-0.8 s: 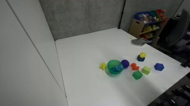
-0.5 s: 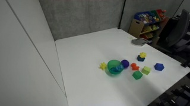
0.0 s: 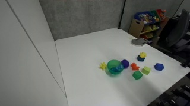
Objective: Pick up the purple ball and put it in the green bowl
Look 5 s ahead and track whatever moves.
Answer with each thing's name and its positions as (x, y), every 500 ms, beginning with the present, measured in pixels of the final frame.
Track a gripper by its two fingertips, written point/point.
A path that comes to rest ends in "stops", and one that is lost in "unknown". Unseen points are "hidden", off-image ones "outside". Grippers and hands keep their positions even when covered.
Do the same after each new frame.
gripper: outside/(186, 40) outside/(184, 40) (173, 38)/(165, 42) (155, 41)/(146, 44) (144, 45)/(134, 47) (141, 49)/(131, 49) (138, 54)/(128, 53) (134, 58)/(125, 57) (131, 61)/(122, 60) (130, 64)/(121, 62) (129, 63)/(121, 62)

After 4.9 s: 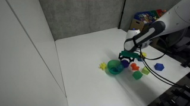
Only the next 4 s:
purple ball: (125, 64) (122, 61) (119, 59) (117, 58) (116, 64) (115, 63) stops
gripper: (129, 64)/(121, 62) (126, 60)/(120, 58) (122, 53)/(116, 52) (121, 58)/(114, 57) (124, 60)/(115, 59) (128, 55)/(118, 55) (139, 45)/(128, 47) (155, 39)/(143, 40) (173, 28)/(161, 30)

